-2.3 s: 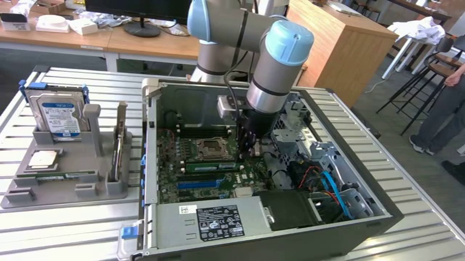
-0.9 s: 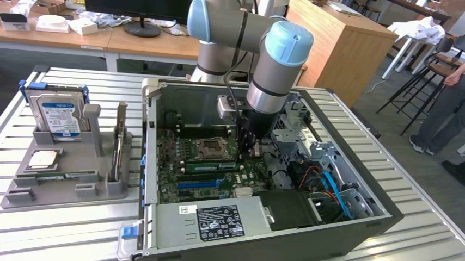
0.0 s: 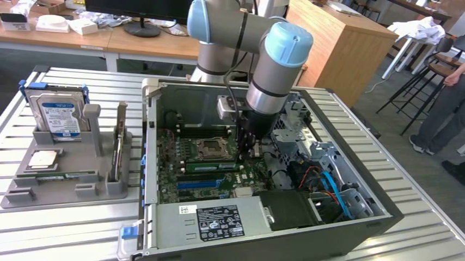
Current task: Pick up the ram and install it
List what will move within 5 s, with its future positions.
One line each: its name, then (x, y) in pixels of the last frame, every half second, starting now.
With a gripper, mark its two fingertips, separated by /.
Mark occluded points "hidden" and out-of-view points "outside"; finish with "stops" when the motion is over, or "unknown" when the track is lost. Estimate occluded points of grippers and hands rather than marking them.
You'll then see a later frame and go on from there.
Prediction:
gripper: (239, 163)/(239, 163) (239, 163)/(239, 163) (239, 163)/(239, 163) (239, 163)/(239, 163) (239, 164)/(239, 164) (239, 164)/(239, 164) (239, 164)/(239, 164) (239, 162)/(239, 162) (240, 158)/(240, 158) (242, 154)/(242, 155) (243, 151)/(243, 151)

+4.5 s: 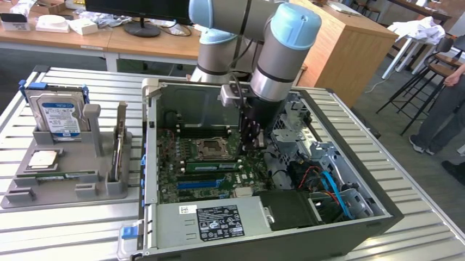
gripper: (242, 154)/(242, 155) (243, 151)/(243, 151) (243, 151)/(243, 151) (238, 151)/(238, 151) (231, 152)/(231, 152) (224, 152)/(224, 152) (217, 152)/(217, 152) (210, 153)/(210, 153) (206, 153)/(206, 153) stops

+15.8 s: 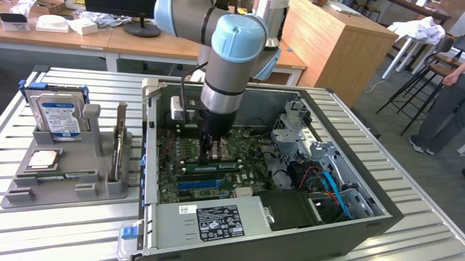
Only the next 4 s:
gripper: (203, 165)/(203, 165) (203, 165)/(203, 165) (203, 165)/(203, 165) (203, 165)/(203, 165) (203, 165)/(203, 165) (203, 163)/(203, 163) (204, 161)/(204, 161) (204, 157)/(204, 157) (205, 154)/(205, 154)

